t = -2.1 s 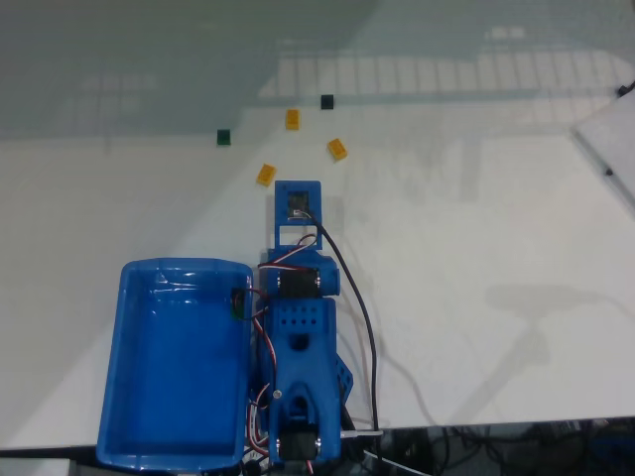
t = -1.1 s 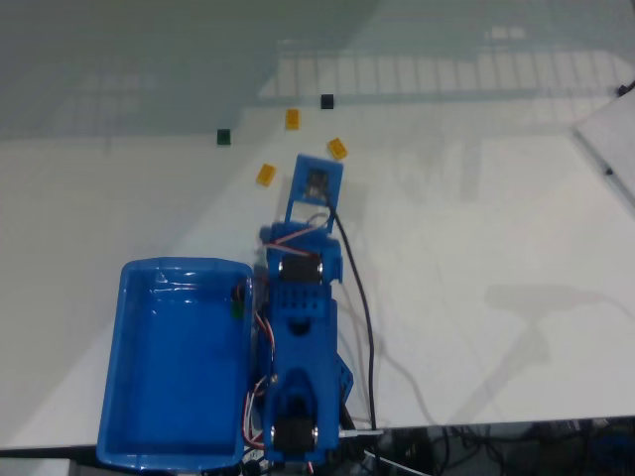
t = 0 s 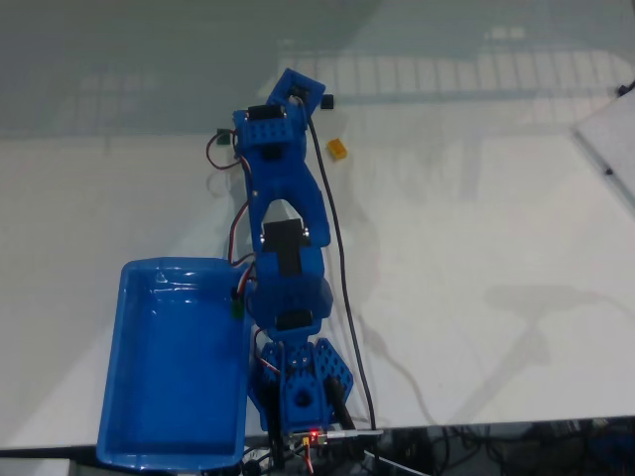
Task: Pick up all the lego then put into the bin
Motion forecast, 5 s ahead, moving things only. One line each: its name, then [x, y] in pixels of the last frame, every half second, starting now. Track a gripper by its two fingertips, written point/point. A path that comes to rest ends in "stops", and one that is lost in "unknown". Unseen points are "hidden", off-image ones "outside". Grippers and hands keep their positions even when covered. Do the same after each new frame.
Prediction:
yellow lego brick: hidden hidden hidden [273, 183] [275, 179] hidden hidden hidden [186, 340] stops
gripper: [276, 170]/[250, 156] [276, 174]/[251, 162] [279, 179]/[259, 170] [279, 183]/[271, 180] [274, 167]/[268, 164] [164, 210]/[155, 212] [161, 320]/[155, 327] [171, 290]/[131, 324] [301, 135]/[257, 144] [357, 134]/[320, 142] [357, 140]/[324, 150]

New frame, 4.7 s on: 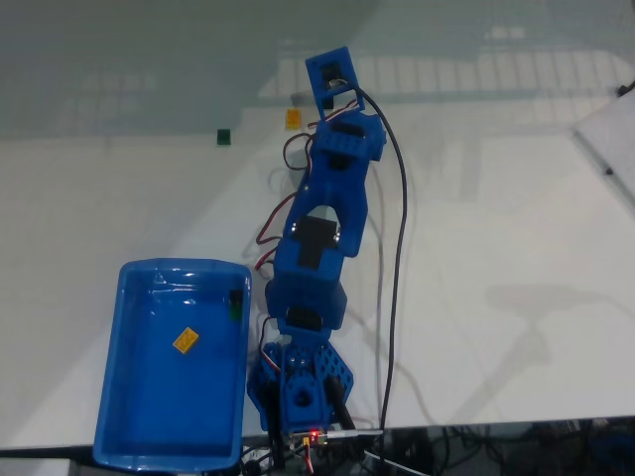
yellow lego brick: hidden hidden hidden hidden hidden hidden hidden [228, 144] [140, 317] [197, 376] [198, 375]
gripper: [360, 132]/[325, 140] [355, 142]/[322, 152] [354, 138]/[325, 147] [353, 138]/[331, 145] [354, 151]/[337, 156] [353, 156]/[346, 158] [327, 124]/[320, 124] [204, 115]/[195, 115] [144, 315]/[138, 322] [170, 331]/[143, 366] [184, 169]/[141, 179]

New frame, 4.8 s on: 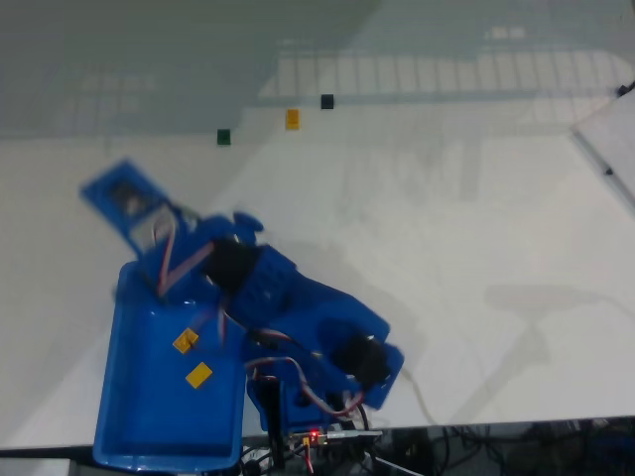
yellow lego brick: [198, 375] [198, 375] [198, 375] [198, 375] [198, 375] [198, 375] [198, 375] [198, 375] [198, 375] [198, 375] [195, 405]
gripper: [156, 267]/[119, 294] [241, 126]/[201, 127] [257, 127]/[221, 127] [242, 130]/[206, 127] [236, 135]/[201, 132] [235, 136]/[204, 134] [235, 136]/[225, 136] [232, 132]/[226, 132] [184, 128]/[176, 129] [157, 280]/[151, 287] [179, 306]/[146, 353]

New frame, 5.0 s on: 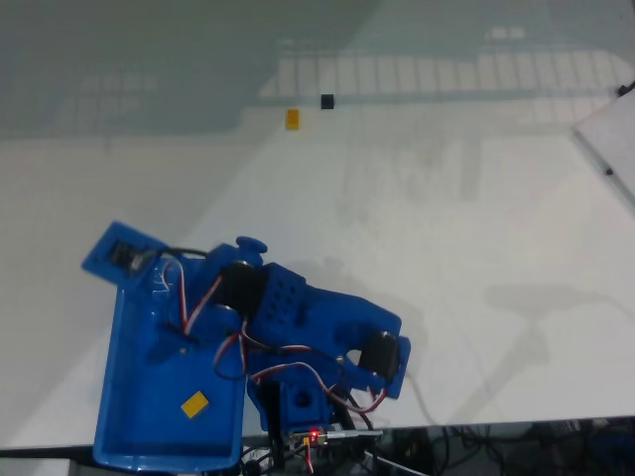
yellow lego brick: [293, 119] [293, 119] [293, 119] [293, 119] [293, 119] hidden hidden [189, 178] [197, 223] [211, 297] [224, 371]
gripper: [179, 306]/[146, 353] [244, 120]/[197, 125] [306, 122]/[264, 116] [314, 123]/[275, 117] [314, 120]/[281, 116] [313, 119]/[297, 117] [312, 119]/[306, 119] [242, 112]/[234, 111] [171, 270]/[164, 275] [185, 307]/[153, 343] [236, 116]/[181, 131]

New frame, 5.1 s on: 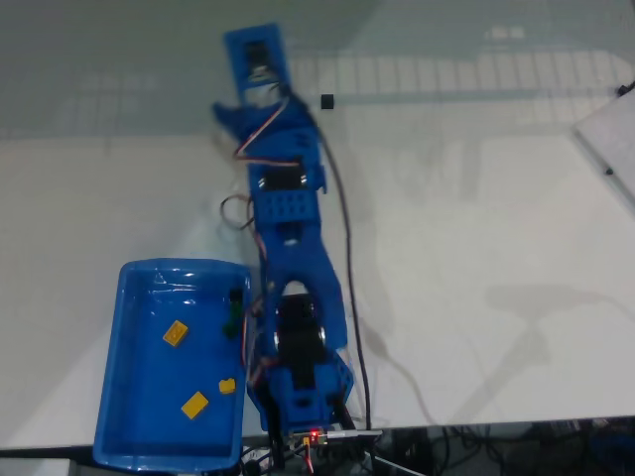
black lego brick: [327, 101] [327, 101] [327, 101] [327, 101] hidden hidden hidden hidden [217, 370] stops
gripper: [273, 88]/[218, 96] [347, 90]/[299, 88] [361, 101]/[316, 95] [348, 98]/[305, 92] [342, 97]/[313, 93] [342, 97]/[335, 97] [303, 59]/[296, 58] [169, 182]/[160, 185] [176, 319]/[158, 340] [191, 218]/[151, 240] [299, 170]/[299, 170]

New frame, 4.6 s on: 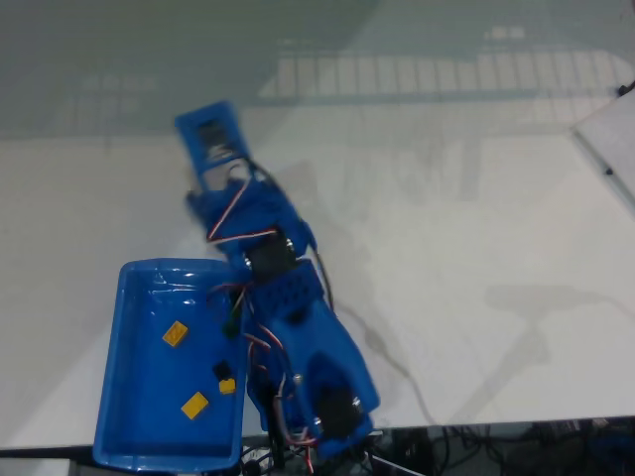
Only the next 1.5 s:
gripper: [219, 181]/[188, 191] [304, 181]/[304, 181] [312, 219]/[312, 219] [311, 257]/[311, 257]

